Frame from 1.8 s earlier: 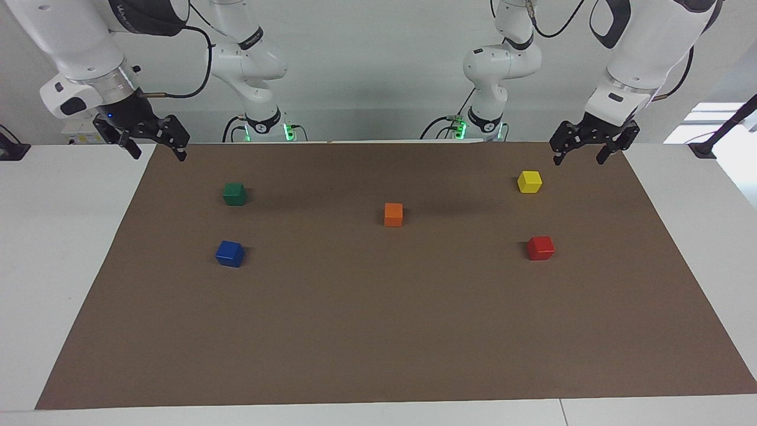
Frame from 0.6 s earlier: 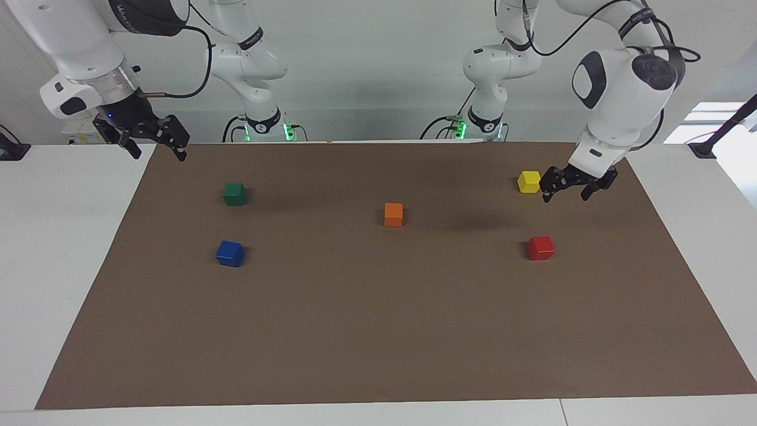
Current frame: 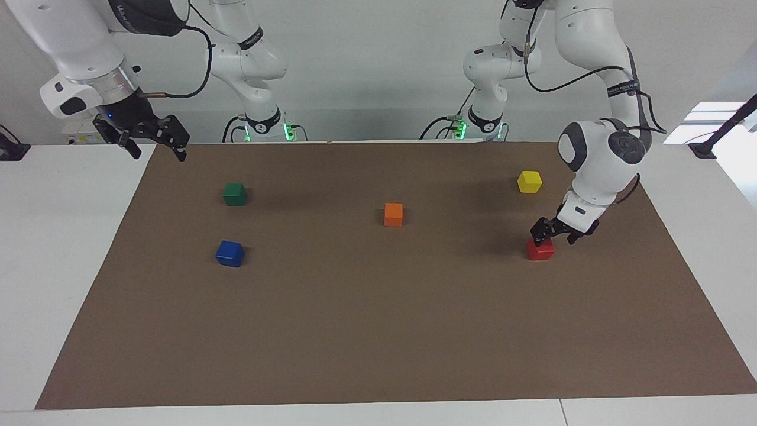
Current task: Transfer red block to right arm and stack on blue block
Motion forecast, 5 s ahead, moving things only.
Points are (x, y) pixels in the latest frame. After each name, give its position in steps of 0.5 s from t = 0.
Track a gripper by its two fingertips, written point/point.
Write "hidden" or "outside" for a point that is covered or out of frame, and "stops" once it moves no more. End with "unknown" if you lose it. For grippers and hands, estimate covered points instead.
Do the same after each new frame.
red block: (541, 247) (541, 247) (540, 246) (518, 219) (486, 183) (451, 159) (402, 172) (385, 168) (375, 166) (378, 164) (381, 161)
robot's left gripper: (537, 246)/(568, 243) (525, 252)/(555, 250) (527, 253)/(544, 251) (516, 228)/(527, 217) (471, 182)/(472, 166) (452, 172)/(450, 153) (398, 188)/(390, 169) (376, 181)/(369, 163) (374, 181)/(367, 163) (376, 178)/(370, 161) (378, 175)/(372, 159)
robot's right gripper: (140, 155)/(182, 158) (138, 155)/(182, 155) (175, 173)/(213, 163) (251, 202)/(267, 178) (298, 194)/(294, 166) (344, 198)/(328, 174) (363, 184)/(339, 161) (392, 175)/(367, 152) (394, 177)/(370, 154) (398, 182)/(375, 158) (396, 184)/(374, 160)

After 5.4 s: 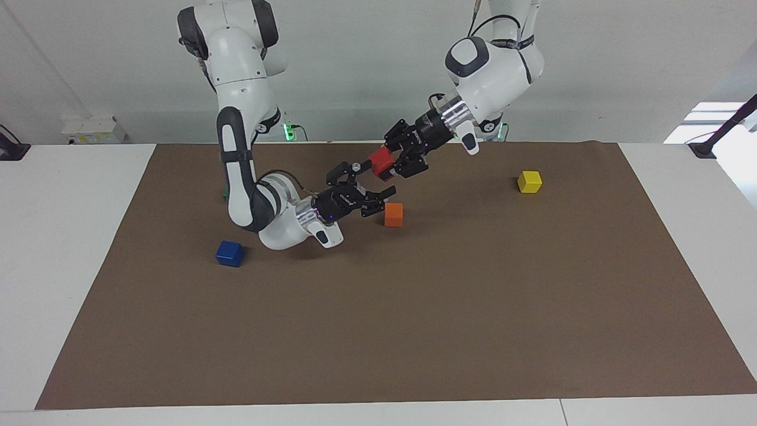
red block: (382, 162) (381, 166) (377, 169) (377, 171) (377, 172) (377, 176) (363, 188) (299, 204) (245, 220) (197, 236) (210, 252)
robot's left gripper: (380, 177)/(374, 161) (383, 180)/(376, 164) (375, 184)/(368, 169) (378, 187)/(370, 171) (378, 187)/(370, 171) (384, 190)/(370, 166) (412, 196)/(392, 170) (476, 218)/(451, 198) (530, 242)/(524, 221) (548, 217)/(570, 202) (542, 186)/(577, 181)
robot's right gripper: (394, 188)/(372, 164) (391, 192)/(371, 172) (393, 192)/(373, 173) (393, 189)/(380, 175) (393, 187)/(382, 176) (393, 188)/(382, 178) (378, 203)/(372, 194) (300, 221)/(304, 216) (216, 229)/(232, 231) (178, 245)/(198, 249) (194, 261)/(214, 264)

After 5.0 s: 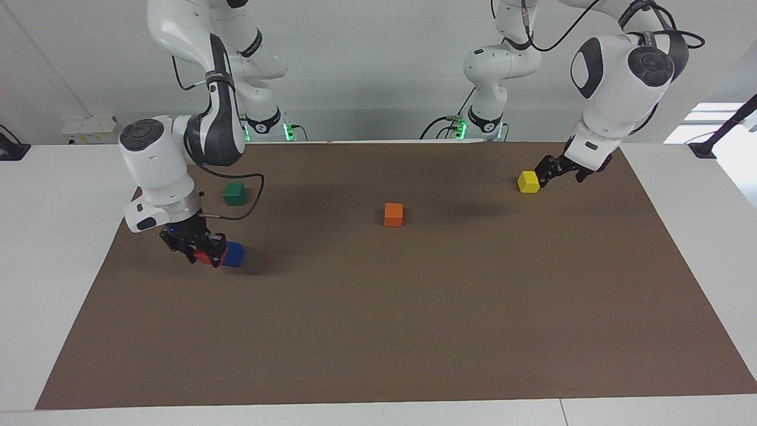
robot's left gripper: (542, 185)/(577, 180) (538, 179)/(573, 175) (534, 182)/(570, 179) (543, 185)/(578, 181) (543, 186)/(579, 182) (546, 185)/(582, 182) (557, 174)/(596, 171) stops
robot's right gripper: (195, 261)/(215, 264) (203, 255)/(223, 258) (202, 252)/(221, 256) (206, 251)/(224, 255) (206, 251)/(225, 255) (207, 251)/(226, 255) (207, 251)/(226, 255) (207, 253)/(226, 256) (202, 250)/(231, 256) (198, 246)/(231, 253) (188, 225)/(225, 232)

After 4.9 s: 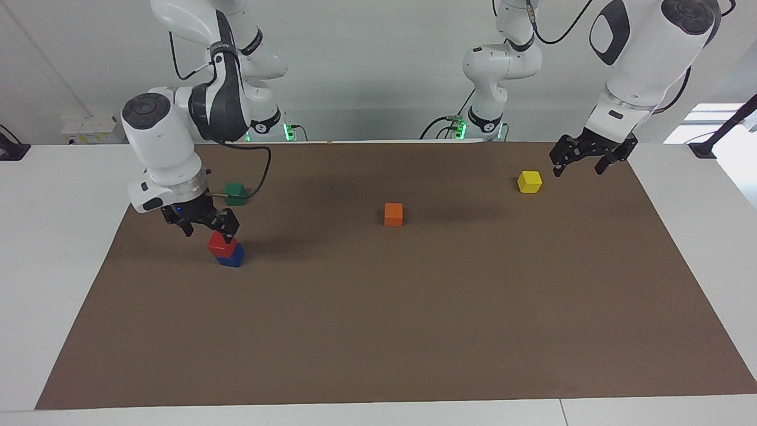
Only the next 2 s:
robot's right gripper: (191, 233)/(228, 240) (173, 188)/(213, 192) (159, 146)/(201, 148) (154, 152)/(196, 154) (147, 151)/(189, 154)

